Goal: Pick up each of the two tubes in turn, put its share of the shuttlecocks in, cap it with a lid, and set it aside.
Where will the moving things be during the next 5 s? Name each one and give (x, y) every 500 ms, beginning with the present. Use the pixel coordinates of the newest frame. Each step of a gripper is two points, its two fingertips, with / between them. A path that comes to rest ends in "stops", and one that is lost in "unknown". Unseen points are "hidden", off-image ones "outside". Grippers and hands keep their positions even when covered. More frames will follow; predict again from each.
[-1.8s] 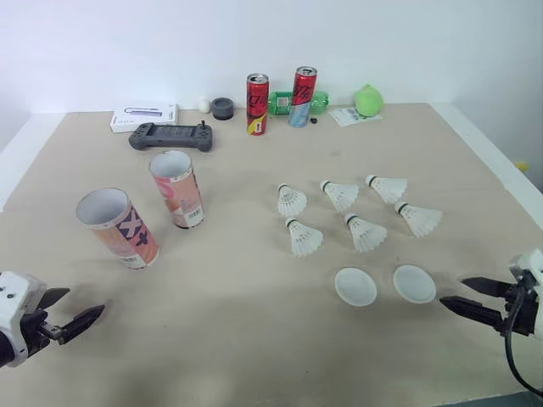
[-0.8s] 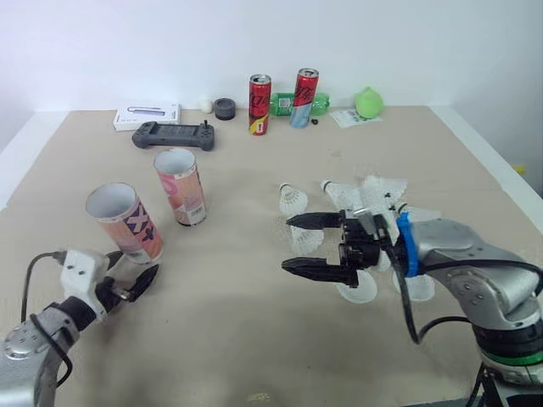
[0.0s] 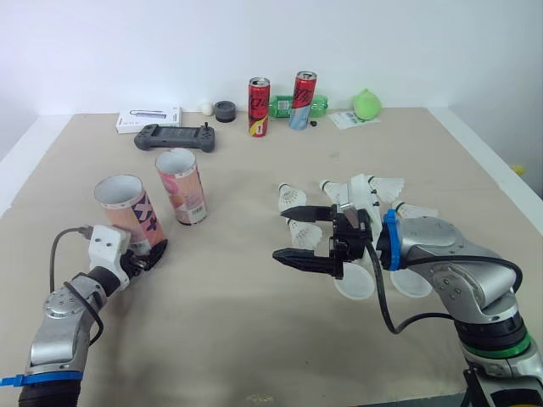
pink tube with purple X pattern: (132, 217) (135, 221) (141, 225) (163, 228) (181, 226) (181, 225) (181, 224) (182, 224) (182, 223) (184, 222) (187, 220)
white shuttlecock: (303, 237) (303, 235) (303, 232) (279, 218) (227, 211) (204, 220) hidden hidden hidden hidden hidden
white shuttlecock: (290, 199) (290, 199) (290, 199) (290, 199) (290, 199) (290, 198) (289, 196) (288, 191) (258, 198) (223, 210) (198, 220)
left gripper: (131, 234)/(167, 240) (121, 223)/(152, 242) (117, 214)/(141, 244) (137, 213)/(154, 246) (154, 212)/(168, 244) (155, 213)/(169, 244) (155, 212)/(169, 244) (155, 212)/(169, 243) (155, 211)/(169, 243) (157, 211)/(171, 242) (160, 210)/(174, 241)
right gripper: (280, 214)/(272, 254) (293, 223)/(273, 250) (303, 231)/(278, 244) (278, 224)/(269, 229) (226, 214)/(218, 226) (219, 207)/(206, 226) (265, 192)/(243, 206) (284, 185)/(269, 194) (258, 201)/(250, 208) (252, 204)/(240, 221) (271, 188)/(250, 222)

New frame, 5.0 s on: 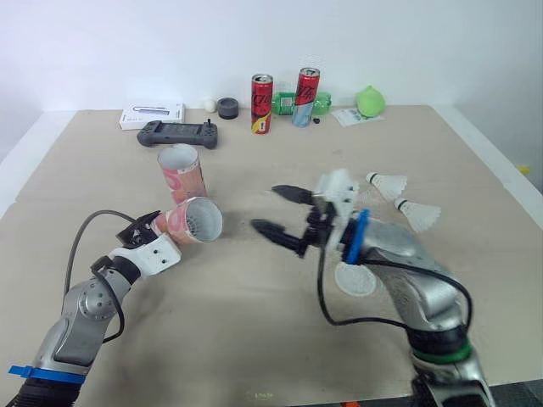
pink tube with purple X pattern: (187, 220) (189, 220) (190, 220) (191, 220) (194, 219) (197, 219) (209, 219) (221, 219) (233, 219) (251, 223) (270, 226)
white shuttlecock: hidden (363, 226) (363, 224) (338, 220) (279, 219) (220, 218) hidden hidden hidden hidden (274, 209)
left gripper: (160, 210)/(174, 241) (163, 210)/(175, 241) (164, 211)/(177, 241) (166, 211)/(179, 241) (169, 210)/(182, 240) (172, 209)/(185, 240) (185, 210)/(200, 240) (197, 211)/(216, 240) (210, 212)/(231, 240) (233, 225)/(259, 249) (257, 237)/(286, 258)
right gripper: (271, 188)/(250, 222) (359, 214)/(326, 229) (367, 227)/(343, 233) (338, 224)/(328, 230) (281, 224)/(274, 237) (224, 223)/(219, 243) (227, 221)/(225, 238) (230, 218)/(231, 233) (233, 216)/(237, 227) (287, 225)/(286, 247) (341, 233)/(336, 267)

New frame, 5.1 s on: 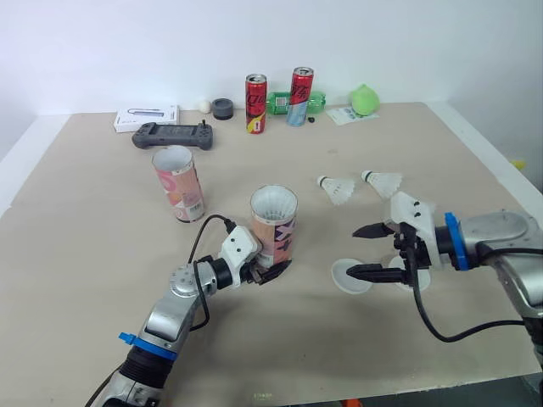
pink tube with purple X pattern: (273, 227) (275, 230) (277, 229) (279, 229) stops
white round lid: (352, 276) (352, 276) (329, 217) (297, 186) (283, 199) (284, 199) (288, 200) (286, 202) (285, 203) (284, 200) (284, 197)
right gripper: (352, 235)/(346, 271) (350, 252)/(345, 269) (326, 195)/(322, 202) (292, 163)/(288, 169) (275, 178)/(273, 185) (274, 177)/(273, 185) (277, 178)/(276, 185) (275, 180)/(274, 188) (274, 181)/(273, 189) (272, 178)/(271, 185) (271, 175)/(270, 182)

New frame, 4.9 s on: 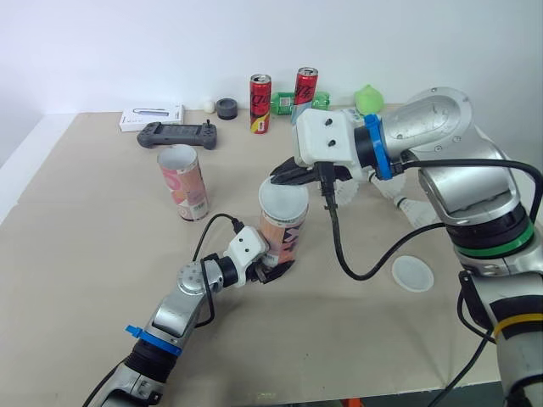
right gripper: (271, 174)/(270, 181) (272, 178)/(271, 185) (273, 182)/(273, 189) (273, 174)/(273, 186) (272, 159)/(273, 177) (271, 174)/(273, 187) (268, 196)/(269, 202) (262, 198)/(262, 204) (264, 197)/(264, 202) (274, 196)/(274, 201) (284, 194)/(284, 200)

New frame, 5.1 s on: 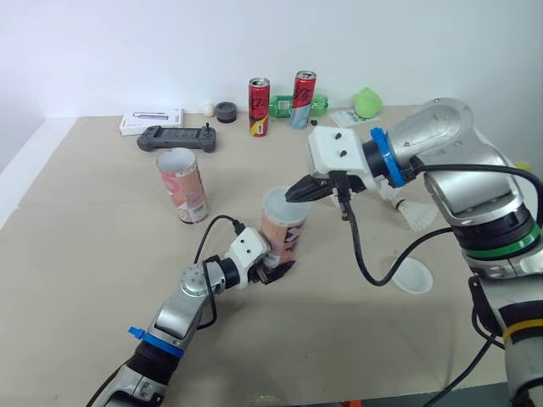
pink tube with purple X pattern: (283, 229) (283, 230) (281, 231) (273, 228) (272, 223) (275, 222) (279, 222) (448, 182) (517, 209) (524, 225) (522, 234)
white round lid: (287, 205) (286, 208) (283, 209) (276, 206) (274, 201) (277, 200) (283, 202) (475, 156) (539, 184) hidden hidden
left gripper: (267, 241)/(296, 261) (267, 240)/(297, 263) (265, 239)/(293, 265) (250, 238)/(268, 268) (242, 239)/(256, 268) (251, 237)/(264, 268) (246, 231)/(261, 261) (298, 214)/(318, 250) (333, 220)/(356, 257) (332, 221)/(355, 257) (327, 220)/(350, 255)
right gripper: (286, 194)/(286, 200) (274, 195)/(273, 200) (273, 191)/(271, 200) (299, 204)/(291, 229) (293, 239)/(276, 269) (279, 235)/(258, 263) (279, 237)/(254, 262) (431, 203)/(392, 210) (498, 223)/(462, 227) (506, 236)/(471, 241) (504, 245)/(471, 251)

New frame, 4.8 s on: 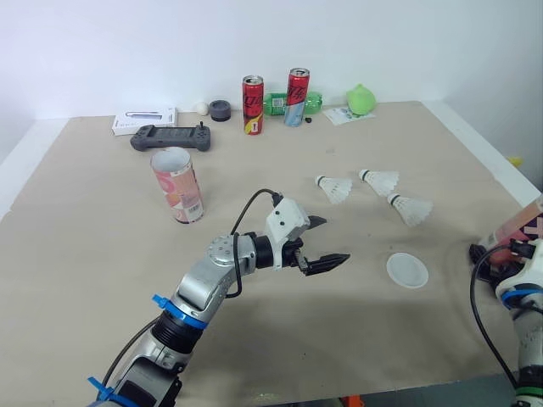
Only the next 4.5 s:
pink tube with purple X pattern: (524, 230) (520, 240) (512, 256) (505, 267) (506, 259) (508, 245) (510, 232) (508, 243) (505, 255) (507, 266)
white round lid: hidden hidden (541, 230) (532, 240) (533, 232) (536, 219) (540, 206) (537, 215) (531, 227) (539, 241)
right gripper: (506, 241)/(472, 246) (502, 252)/(469, 259) (494, 270)/(460, 279) (485, 280)/(451, 290) (485, 272)/(451, 282) (486, 259)/(452, 268) (488, 247)/(453, 255) (488, 258)/(454, 267) (487, 272)/(453, 282) (487, 281)/(452, 294)

